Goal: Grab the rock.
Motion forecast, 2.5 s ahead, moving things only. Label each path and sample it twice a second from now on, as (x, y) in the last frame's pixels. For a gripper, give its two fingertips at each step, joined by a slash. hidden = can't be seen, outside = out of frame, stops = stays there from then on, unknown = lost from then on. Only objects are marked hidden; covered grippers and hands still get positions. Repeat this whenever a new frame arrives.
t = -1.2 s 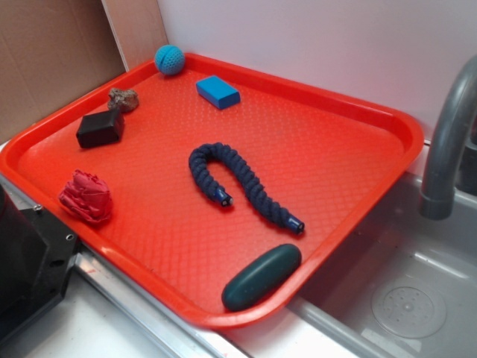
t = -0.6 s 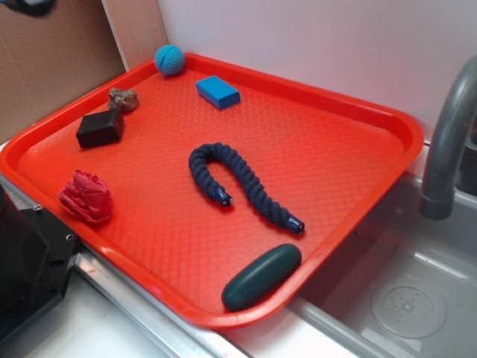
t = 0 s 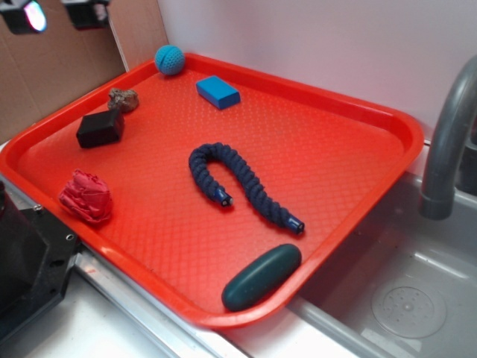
brown rock: (123, 100) (123, 100) (123, 100) (126, 99) (122, 94) (83, 42)
robot's right gripper: (44, 33)/(96, 31) (47, 41)/(100, 36) (73, 70)/(123, 61) (109, 108)/(154, 99) (113, 106)/(151, 103) (82, 48)/(119, 50)

